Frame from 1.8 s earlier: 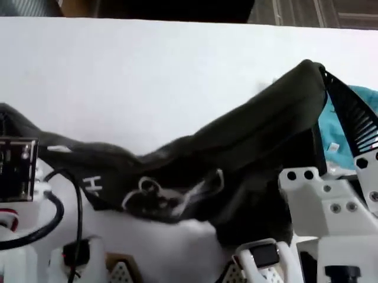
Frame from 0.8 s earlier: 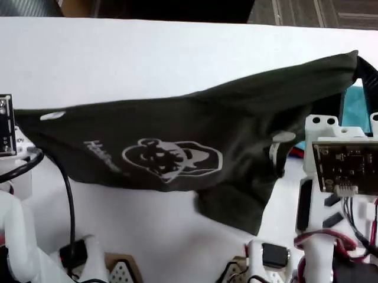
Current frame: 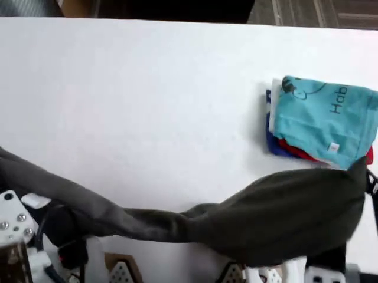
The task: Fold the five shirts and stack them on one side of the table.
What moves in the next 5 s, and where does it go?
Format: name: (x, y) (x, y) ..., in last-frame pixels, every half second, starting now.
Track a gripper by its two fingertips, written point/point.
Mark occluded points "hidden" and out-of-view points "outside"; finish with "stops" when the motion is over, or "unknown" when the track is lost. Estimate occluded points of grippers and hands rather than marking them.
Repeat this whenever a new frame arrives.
dark olive printed shirt: (211, 218) (155, 131) (157, 130) (159, 138) (162, 146) (164, 154) (164, 154) (164, 157) stops
left gripper: outside (5, 78)/(9, 79) (50, 58)/(54, 59) (57, 90)/(61, 91) (64, 122)/(68, 123) (71, 154)/(75, 156) (70, 163)/(74, 164) (69, 167)/(73, 168) (73, 178)/(76, 179) (66, 172)/(81, 177) (57, 134)/(73, 140)
right gripper: (362, 170)/(366, 169) (279, 29)/(282, 27) (243, 43)/(246, 41) (242, 83)/(245, 81) (241, 122)/(244, 120) (240, 162)/(243, 160) (241, 169)/(245, 167) (245, 186)/(249, 184) (242, 199)/(246, 197) (239, 202)/(250, 195) (249, 167)/(263, 159)

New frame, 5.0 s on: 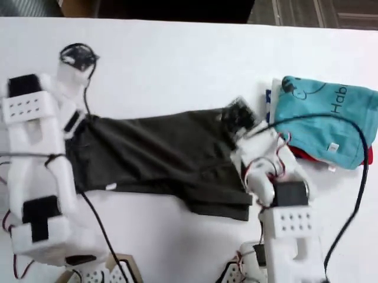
dark olive printed shirt: (164, 159) (164, 159) (162, 155) (162, 151) stops
left gripper: (57, 134)/(73, 140) (70, 133)/(89, 138) (72, 128)/(80, 129) (71, 121)/(78, 123) (77, 121)/(90, 124) (80, 138)/(91, 140) (80, 149)/(89, 150) stops
right gripper: (249, 167)/(263, 159) (230, 134)/(244, 126) (233, 118)/(239, 115) (237, 111)/(243, 110) (234, 113)/(244, 109) (219, 148)/(230, 140) (202, 179)/(213, 171) (198, 186)/(207, 178) (200, 186)/(206, 180) (200, 184)/(204, 180) (197, 183)/(202, 179)

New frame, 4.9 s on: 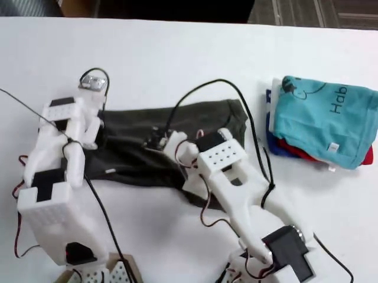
dark olive printed shirt: (162, 150) (162, 150) (162, 151) (162, 151) (162, 151) (162, 153) (160, 153) (157, 148) (154, 144) stops
right gripper: (197, 181)/(201, 177) (198, 190)/(203, 184) (199, 200)/(205, 190) (201, 206)/(209, 194) (207, 204)/(215, 194) (210, 200)/(213, 197) (208, 184)/(212, 181) (207, 159)/(210, 156) (206, 148)/(209, 145) (210, 138)/(216, 133) (200, 149)/(207, 143)

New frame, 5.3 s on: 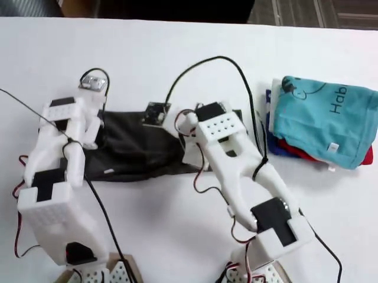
dark olive printed shirt: (154, 143) (154, 143) (154, 143) (152, 142) (151, 141) (152, 142) (152, 143) (141, 143) (120, 141) (121, 138) (154, 138)
left gripper: (80, 149)/(89, 150) (80, 149)/(89, 150) (80, 149)/(89, 150) (72, 141)/(83, 142) (46, 136)/(64, 136) (53, 140)/(72, 140) (70, 139)/(75, 140) (50, 140)/(54, 140) (27, 131)/(31, 131) (53, 110)/(57, 111) (139, 115)/(143, 117)
right gripper: (193, 157)/(199, 151) (187, 149)/(194, 143) (182, 141)/(189, 135) (192, 132)/(199, 126) (205, 136)/(213, 131) (207, 132)/(215, 127) (209, 133)/(217, 128) (216, 140)/(224, 135) (221, 150)/(229, 145) (234, 156)/(241, 154) (256, 151)/(265, 150)

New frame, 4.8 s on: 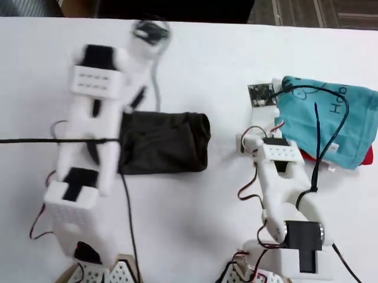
dark olive printed shirt: (150, 139) (161, 138) (162, 141) stops
left gripper: (121, 113)/(125, 114) (175, 119)/(178, 121) (193, 133)/(197, 136) (149, 119)/(156, 122) (105, 104)/(116, 108) (67, 117)/(79, 118) (50, 123)/(61, 124) (47, 124)/(59, 125) stops
right gripper: (256, 151)/(265, 150) (256, 151)/(265, 150) (256, 151)/(265, 150) (251, 144)/(260, 143) (246, 138)/(255, 135) (206, 108)/(218, 102) (179, 118)/(191, 110) (176, 136)/(184, 131) (173, 133)/(183, 126) (162, 133)/(173, 125) (150, 135)/(160, 127)

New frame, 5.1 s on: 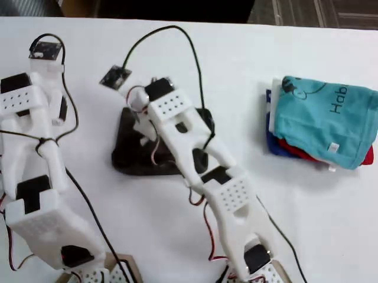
dark olive printed shirt: (162, 142) (162, 142) (162, 143) (162, 143) (164, 146) (164, 148) (165, 149) (165, 149) (165, 149) (166, 147) (171, 137)
right gripper: (147, 136)/(158, 127) (159, 149)/(167, 143) (163, 147)/(172, 140) (168, 136)/(177, 129) (175, 150)/(182, 145) (176, 149)/(183, 144) (179, 156)/(186, 150) (197, 139)/(206, 133) (200, 123)/(214, 118) (207, 116)/(213, 113) (213, 100)/(218, 98)

